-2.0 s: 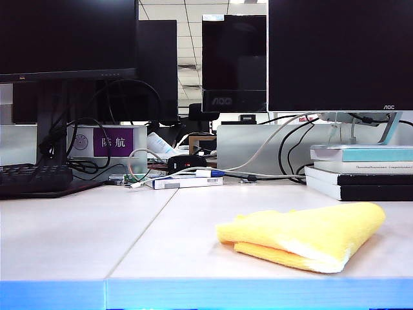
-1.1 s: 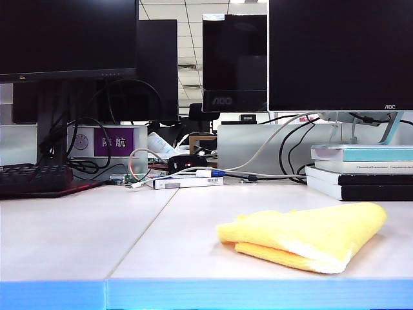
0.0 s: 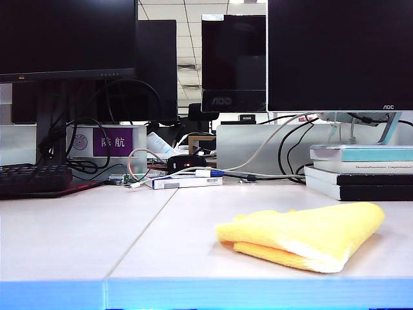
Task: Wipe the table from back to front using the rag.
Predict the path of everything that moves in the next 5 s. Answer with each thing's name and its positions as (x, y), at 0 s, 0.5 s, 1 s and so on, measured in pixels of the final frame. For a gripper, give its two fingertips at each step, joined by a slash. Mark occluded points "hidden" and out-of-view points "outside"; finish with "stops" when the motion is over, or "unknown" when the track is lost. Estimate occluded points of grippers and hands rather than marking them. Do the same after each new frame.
yellow rag: (305, 234) (305, 234) (305, 234) (297, 232) (299, 236) (296, 230) (298, 218) (285, 205) (280, 198) (274, 193) (274, 188)
robot's right gripper: outside (312, 31)/(329, 38) (286, 149)/(318, 153) (270, 224)/(302, 224) (289, 241)/(292, 241) (285, 241)/(289, 240) (290, 222)/(292, 222) (276, 213)/(279, 213) (276, 204)/(278, 204) (266, 195)/(268, 195) (268, 190)/(269, 190)

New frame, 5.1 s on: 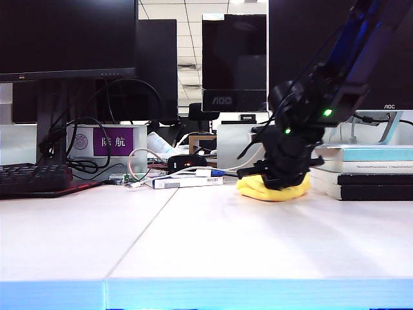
yellow rag: (274, 187) (263, 183) (257, 179) (252, 178) (253, 178) (251, 181) (240, 181) (232, 165) (225, 151) (219, 144) (199, 140)
robot's left gripper: outside outside outside outside outside outside outside outside outside (177, 41)/(202, 32) (205, 80)/(227, 75)
robot's right gripper: (265, 191)/(266, 190) (255, 187)/(256, 187) (250, 183)/(252, 183) (246, 181)/(247, 181) (243, 183)/(248, 182) (237, 181)/(247, 178) (222, 165)/(239, 162) (219, 124)/(228, 125) (218, 88)/(218, 88) (212, 71)/(222, 77) (205, 65)/(206, 65)

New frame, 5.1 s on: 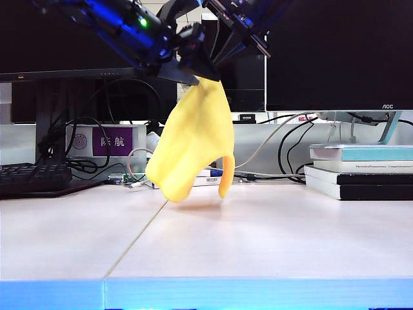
yellow rag: (194, 139) (229, 136) (224, 160) (226, 186) (227, 192) stops
robot's left gripper: (208, 81)/(230, 77) (221, 87)/(224, 86) (208, 81)/(238, 74) (211, 11)/(212, 11) outside outside outside outside outside stops
robot's right gripper: (205, 65)/(206, 65) (210, 53)/(210, 53) (224, 33)/(229, 36) (235, 23)/(235, 23) outside outside outside outside outside outside outside

